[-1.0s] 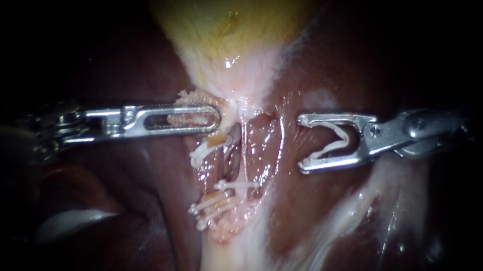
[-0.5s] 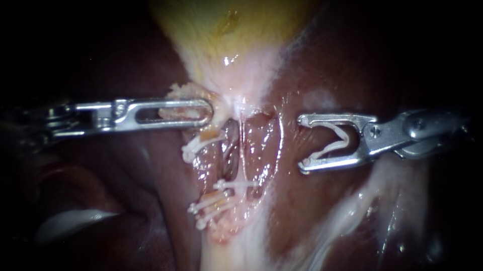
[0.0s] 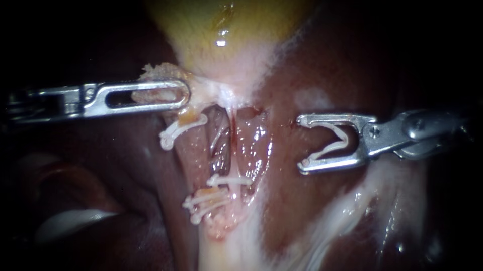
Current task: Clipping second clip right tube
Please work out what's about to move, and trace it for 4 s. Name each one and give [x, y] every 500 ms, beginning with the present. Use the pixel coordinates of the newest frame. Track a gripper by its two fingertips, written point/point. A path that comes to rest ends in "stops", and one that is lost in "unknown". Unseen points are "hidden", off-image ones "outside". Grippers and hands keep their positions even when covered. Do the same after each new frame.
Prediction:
white surgical clip: [327, 142] [300, 157] [274, 164] [248, 169] [235, 174] [232, 184] [228, 190] [228, 188] [231, 186]
left gripper: [189, 94]/[187, 90] [192, 97]/[189, 94] [193, 100]/[191, 96] [195, 101]/[193, 97] stops
right gripper: [297, 120]/[299, 170] [274, 138]/[271, 181] [251, 148]/[246, 184] [229, 154]/[223, 187] [216, 160]/[212, 192] [210, 169]/[210, 203] [202, 179]/[205, 206] [202, 183]/[204, 196] [205, 185]/[207, 194]

